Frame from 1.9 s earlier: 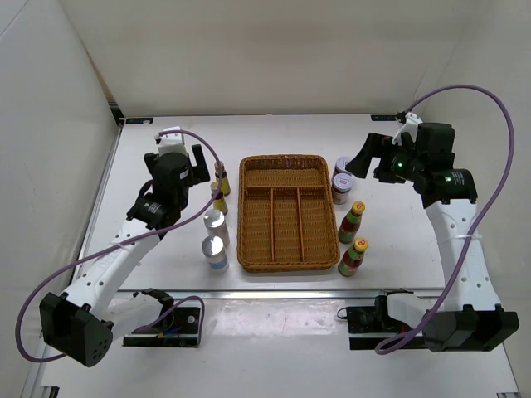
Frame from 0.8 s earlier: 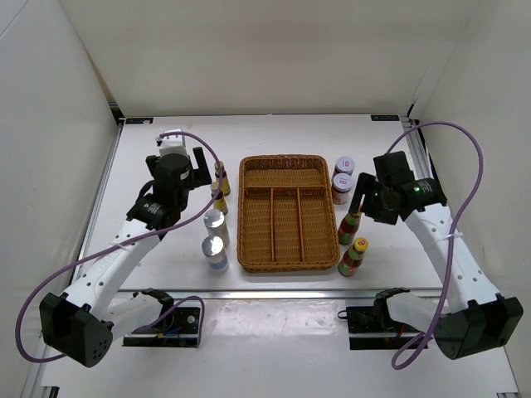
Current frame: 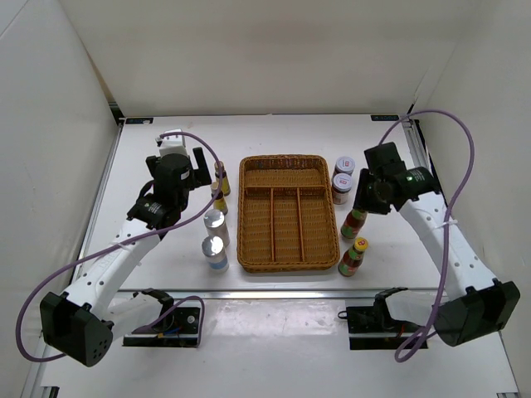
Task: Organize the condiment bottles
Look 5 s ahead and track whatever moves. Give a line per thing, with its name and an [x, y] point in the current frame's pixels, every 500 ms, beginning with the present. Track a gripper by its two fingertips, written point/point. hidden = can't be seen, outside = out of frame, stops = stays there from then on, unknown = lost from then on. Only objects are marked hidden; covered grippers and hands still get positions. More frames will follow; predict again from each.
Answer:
red sauce bottle with yellow cap: [354, 219] [328, 202] [318, 198] stops
red sauce bottle with yellow cap: [353, 257] [353, 257] [353, 257] [353, 257] [353, 257] [352, 257] [349, 237] [331, 225] [321, 228] stops
robot's right gripper: [356, 207]/[368, 209] [326, 180]/[338, 180] [316, 188]/[328, 188] [331, 180]/[365, 183] [353, 228]/[379, 236] [354, 245]/[368, 250] [360, 233]/[372, 236] [334, 212]/[346, 214] [320, 218]/[331, 219] [314, 196]/[347, 200] [359, 155]/[392, 164]

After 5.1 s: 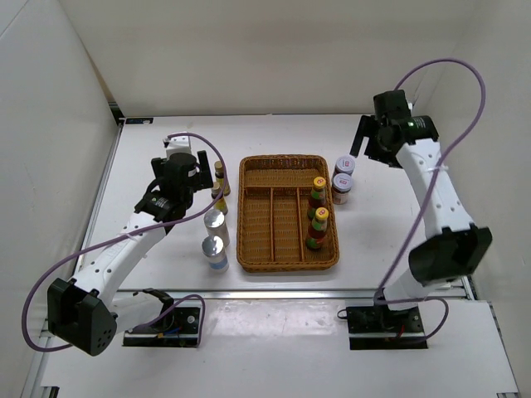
dark jar with white lid: [343, 169] [343, 169] [341, 164] [341, 162] [340, 162] [343, 160] [335, 138] [306, 160] [303, 170] stops
robot's right gripper: [357, 156]/[389, 164] [333, 166]/[360, 171] [339, 166]/[351, 168] [341, 153]/[365, 156] [332, 155]/[357, 158] [338, 159]/[356, 162] [326, 131]/[346, 131] [296, 157]/[312, 154] [296, 166]/[312, 162] [296, 170]/[320, 164] [337, 144]/[365, 147]

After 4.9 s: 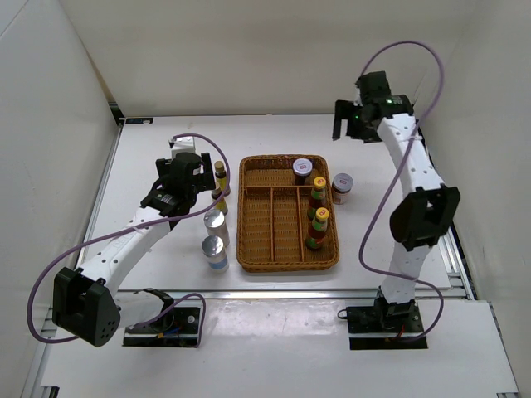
brown jar with white lid: [341, 188] [341, 188] [343, 189] [354, 164] [293, 139] [267, 166] [273, 161] [275, 161] [277, 164] [281, 163] [276, 167]
robot's right gripper: [334, 140]/[362, 142] [332, 186]/[358, 189] [336, 185]/[355, 187] [346, 166]/[366, 169] [293, 126]/[314, 123] [261, 165]/[278, 161] [264, 157]/[282, 155] [268, 155]/[286, 154] [270, 159]/[289, 158] stops

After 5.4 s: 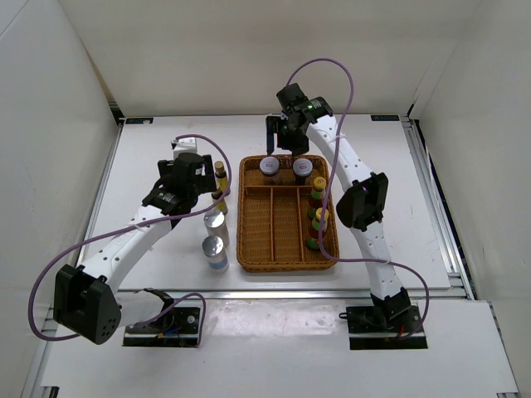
small bottle with yellow label: [222, 178] [222, 178] [222, 178] [222, 178] [219, 178] [235, 166] [265, 171] [286, 199] [285, 204] stops
robot's left gripper: [177, 181]/[206, 177] [177, 181]/[206, 177] [185, 172]/[214, 170] [209, 164]/[233, 164] [211, 168]/[223, 168] [206, 154]/[216, 154] [264, 159]/[274, 162] [288, 188]/[296, 192] [278, 182]/[302, 194] [210, 148]/[240, 152] [203, 186]/[227, 189]
robot's right gripper: [269, 155]/[292, 156] [268, 157]/[293, 156] [319, 145]/[352, 139] [346, 173]/[382, 164] [360, 178]/[398, 169] [357, 177]/[395, 168] [363, 175]/[402, 167] [367, 179]/[406, 172] [367, 178]/[407, 171] [364, 182]/[402, 175] [356, 182]/[393, 174]

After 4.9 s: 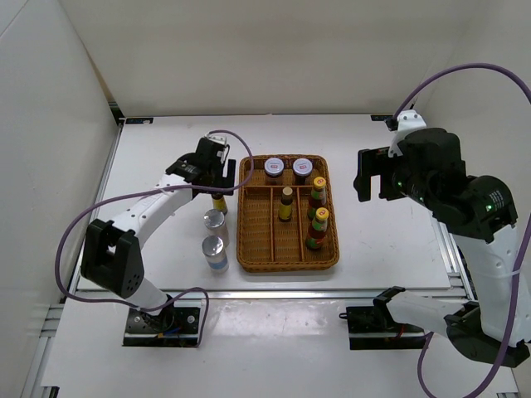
small bottle with yellow label: [219, 198] [219, 198] [240, 193] [280, 204] [286, 221] [285, 226] stops
white shaker with silver lid: [217, 227] [217, 227] [217, 227] [217, 227] [217, 227] [217, 227] [217, 227] [217, 227] [218, 225] [227, 200] [245, 183]
robot's left gripper: [200, 185]/[227, 189] [211, 187]/[220, 188] [238, 165]/[248, 168] [277, 187]/[286, 194] [285, 207]/[293, 214] [280, 198]/[302, 215] [211, 163]/[241, 172] [208, 207]/[235, 210] [210, 218]/[229, 219] [212, 177]/[232, 178] [244, 172]/[262, 173]

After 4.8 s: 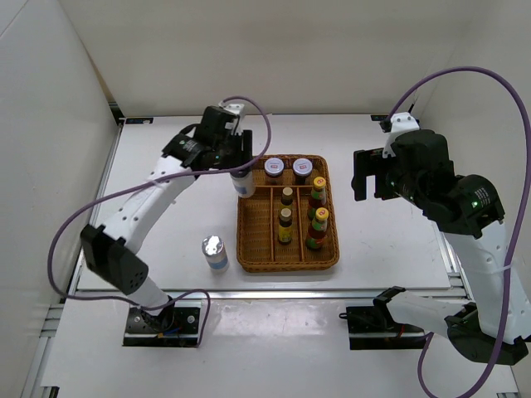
white shaker with silver lid: [241, 177] [252, 195] [263, 199] [264, 201] [264, 201] [263, 200] [255, 196] stops
white shaker with silver lid: [215, 254] [215, 254] [215, 254] [215, 254] [215, 254] [215, 254] [215, 254] [215, 254] [215, 254] [215, 251] [216, 239]
robot's left gripper: [234, 164]/[253, 165] [246, 180]/[264, 182] [210, 173]/[239, 176] [197, 198]/[225, 202] [225, 179]/[252, 186] [242, 183]/[268, 194] [245, 181]/[269, 191] [233, 173]/[260, 182] [198, 196]/[227, 199] [198, 240]/[227, 238] [205, 243]/[224, 242]

